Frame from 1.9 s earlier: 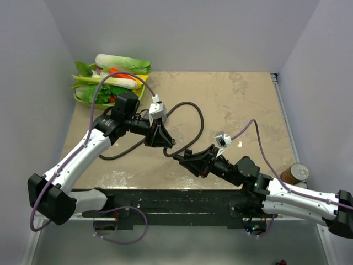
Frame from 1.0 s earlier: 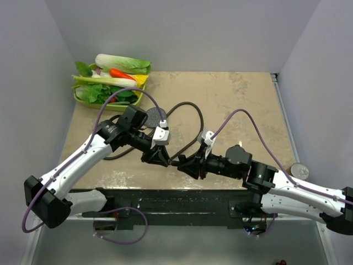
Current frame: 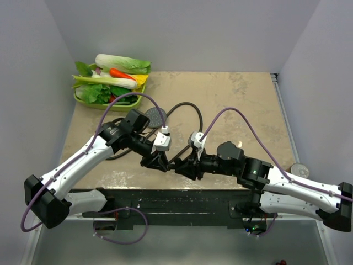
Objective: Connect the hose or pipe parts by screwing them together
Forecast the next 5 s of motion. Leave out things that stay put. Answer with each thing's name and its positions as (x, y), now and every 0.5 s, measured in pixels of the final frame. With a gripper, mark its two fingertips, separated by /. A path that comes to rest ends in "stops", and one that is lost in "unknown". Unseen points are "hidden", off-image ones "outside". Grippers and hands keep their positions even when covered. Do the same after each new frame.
robot's right gripper: (175, 170)/(178, 165) (175, 171)/(177, 166) (174, 172)/(176, 167) (173, 172)/(174, 167) (170, 170)/(172, 165) (169, 172)/(172, 168) (170, 170)/(173, 168) (169, 169)/(172, 169) (170, 169)/(172, 170) (171, 167)/(172, 170) (172, 166)/(173, 174)

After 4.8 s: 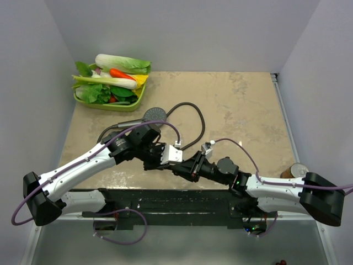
black T-shaped fitting: (178, 168) (189, 167) (191, 171) (189, 185) (187, 193) (187, 194) (181, 186) (177, 178) (181, 180) stops
robot's left gripper: (164, 164)/(164, 169) (172, 167)/(171, 172) (166, 163)/(165, 168) (167, 166)/(166, 170) (164, 165)/(163, 169) (164, 164)/(164, 168) (161, 165)/(161, 169) (147, 169)/(147, 173) (165, 157)/(164, 161) (158, 157)/(156, 175) (152, 158)/(147, 176)
robot's right gripper: (171, 168)/(172, 171) (179, 155)/(179, 163) (177, 163)/(185, 169) (180, 165)/(181, 165) (187, 185)/(194, 184) (184, 192)/(193, 190) (183, 186)/(186, 185) (173, 173)/(178, 169) (183, 173)/(200, 164) (183, 183)/(198, 184) (175, 181)/(191, 184)

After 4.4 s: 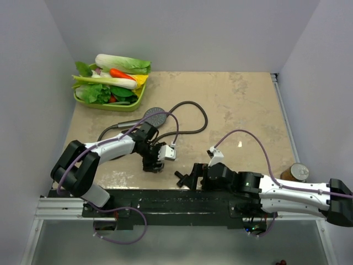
dark flexible shower hose: (152, 134) (152, 135) (152, 136) (152, 136) (152, 136) (152, 136) (159, 129) stops
robot's left gripper: (158, 159)/(156, 172) (154, 159)/(149, 177) (153, 136)/(151, 153) (144, 142)/(144, 155) (121, 144)/(122, 146) (108, 135)/(116, 149) (107, 132)/(116, 149) (122, 136)/(127, 153) (128, 139)/(132, 155) (128, 138)/(132, 154) (121, 134)/(128, 149)
robot's right gripper: (184, 182)/(200, 182) (177, 183)/(193, 186) (169, 173)/(187, 173) (177, 151)/(195, 154) (148, 152)/(164, 151) (154, 157)/(160, 156) (188, 141)/(190, 141) (202, 139)/(202, 139) (198, 139)/(204, 133) (177, 176)/(182, 163) (176, 183)/(181, 172)

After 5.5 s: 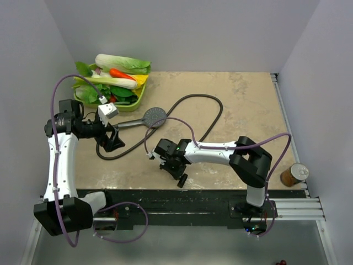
black T-shaped fitting: (181, 179) (167, 138) (151, 122) (136, 124) (131, 121) (123, 128) (128, 126) (136, 119) (144, 113) (150, 108) (144, 111)
robot's left gripper: (115, 129)/(125, 144) (121, 124)/(129, 139) (130, 131)/(135, 154) (123, 122)/(130, 146) (120, 112)/(127, 137) (122, 113)/(128, 134) (123, 106)/(129, 132) (147, 78)/(155, 100) (133, 92)/(148, 115) (142, 105)/(153, 127) (145, 105)/(153, 120)
robot's right gripper: (177, 176)/(178, 175) (154, 125)/(156, 124) (150, 118)/(151, 119) (137, 117)/(137, 118) (133, 113)/(133, 114) (122, 125)/(122, 126) (131, 119)/(131, 120) (153, 105)/(153, 106) (158, 103)/(158, 104) (154, 101)/(153, 103) (147, 105)/(146, 106)

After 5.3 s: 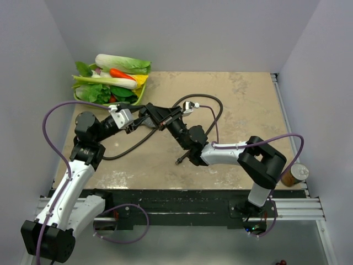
black T-shaped fitting: (143, 111) (151, 116) (146, 124) (144, 141) (139, 136) (133, 131) (134, 133) (134, 136) (133, 139) stops
robot's left gripper: (145, 106)/(149, 114) (149, 113)/(152, 120) (143, 117)/(145, 122) (148, 145)/(148, 148) (145, 141)/(146, 143) (136, 131)/(136, 133) (136, 132)/(136, 134) (136, 134)/(136, 136) (135, 139)/(136, 141) stops
robot's right gripper: (146, 106)/(145, 108) (153, 118)/(151, 124) (159, 111)/(174, 105) (182, 148)/(193, 127) (195, 156)/(194, 137) (188, 157)/(187, 143) (180, 164)/(180, 152) (175, 163)/(175, 154) (172, 160)/(172, 155) (168, 165)/(167, 157) (171, 161)/(171, 153)

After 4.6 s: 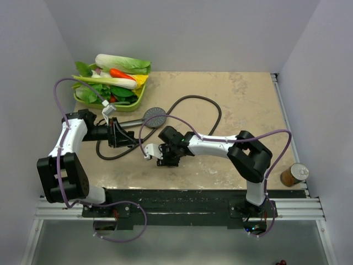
black T-shaped fitting: (133, 140) (133, 140) (133, 140) (133, 140) (134, 140) (139, 142) (141, 145) stops
robot's left gripper: (136, 139)/(136, 142) (136, 139)/(136, 142) (136, 140)/(136, 142) (135, 140)/(136, 143) (137, 139)/(137, 142) (141, 142)/(141, 146) (142, 144)/(142, 149) (142, 144)/(142, 149) (142, 144)/(143, 149) (142, 144)/(142, 149) (143, 148)/(143, 152)
robot's right gripper: (168, 165)/(167, 157) (173, 160)/(172, 151) (173, 159)/(172, 154) (165, 160)/(165, 156) (154, 152)/(155, 147) (151, 151)/(152, 147) (148, 155)/(150, 149) (153, 149)/(154, 144) (149, 149)/(151, 144) (148, 150)/(150, 144) (149, 154)/(150, 149)

